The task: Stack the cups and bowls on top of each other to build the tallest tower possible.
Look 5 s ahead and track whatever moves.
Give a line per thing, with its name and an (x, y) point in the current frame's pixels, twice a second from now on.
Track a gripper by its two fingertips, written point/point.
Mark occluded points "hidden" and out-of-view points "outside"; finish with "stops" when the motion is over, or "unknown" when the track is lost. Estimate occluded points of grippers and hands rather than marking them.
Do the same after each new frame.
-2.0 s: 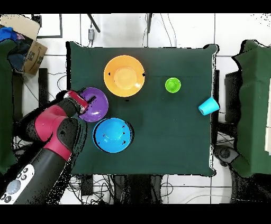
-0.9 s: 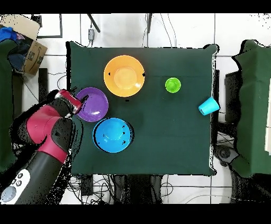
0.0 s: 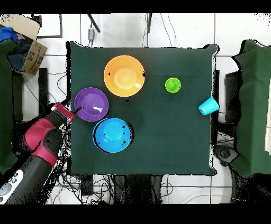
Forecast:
purple bowl: (91, 104) (91, 104) (91, 104) (90, 105) (86, 106) (85, 106) (85, 106) (85, 106) (84, 107) (82, 109) (83, 111)
gripper: (73, 98)/(80, 104) (76, 99)/(83, 104) (81, 100)/(87, 105) (82, 105)/(88, 109) (75, 106)/(82, 110) (67, 104)/(75, 107) (64, 103)/(72, 106) (66, 105)/(74, 108) (67, 108)/(74, 111) (64, 110)/(71, 112) (63, 109)/(70, 111)

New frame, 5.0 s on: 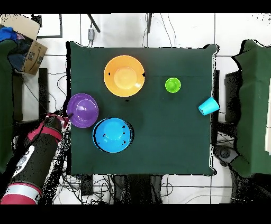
purple bowl: (83, 111) (83, 111) (84, 112) (84, 112) (84, 113) (82, 117) (79, 122) (77, 122) (74, 122) (72, 123) (67, 125)
gripper: (63, 109)/(70, 111) (64, 109)/(71, 111) (68, 110)/(68, 110) (68, 110)/(69, 110) (68, 109)/(68, 109) (67, 110)/(67, 110) (64, 112)/(64, 112) (62, 110)/(62, 110) (59, 108)/(59, 108) (57, 110)/(57, 110) (51, 110)/(51, 110)

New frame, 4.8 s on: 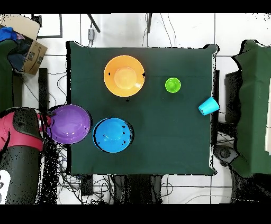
purple bowl: (69, 124) (64, 126) (62, 125) (63, 124) (66, 123) (73, 125) (80, 129) (88, 133) (96, 136) (101, 137) (105, 138)
gripper: (54, 110)/(54, 110) (48, 111)/(48, 111) (44, 109)/(44, 109) (43, 108)/(43, 108) (46, 107)/(46, 107) (54, 109)/(54, 109) (63, 112)/(63, 112) (71, 117)/(71, 117) (81, 119)/(81, 119) (85, 121)/(85, 121) (90, 122)/(90, 122)

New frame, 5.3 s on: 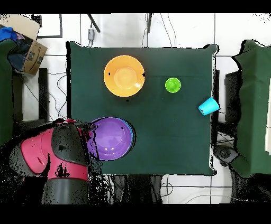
purple bowl: (109, 139) (114, 140) (118, 140) (120, 139) (121, 138) (122, 137) (121, 138) (120, 139) (119, 139) stops
gripper: (94, 123)/(94, 123) (99, 123)/(99, 123) (103, 124)/(103, 124) (104, 123)/(104, 123) (105, 122)/(105, 122) (105, 123)/(105, 123) (106, 123)/(106, 123) (105, 125)/(105, 125) (103, 125)/(103, 125) stops

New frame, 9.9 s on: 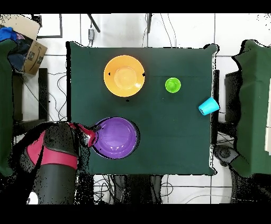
purple bowl: (115, 138) (114, 138) (116, 139) (117, 139) (117, 138) (114, 137) (115, 137) (115, 137) (114, 137) (114, 135) (112, 131)
gripper: (99, 124)/(99, 124) (98, 124)/(98, 124) (100, 125)/(100, 125) (101, 127)/(101, 127) (102, 126)/(102, 126) (99, 124)/(107, 127) (100, 124)/(107, 127) (100, 123)/(107, 127) (99, 123)/(107, 127) (99, 121)/(106, 125) (96, 117)/(104, 121)

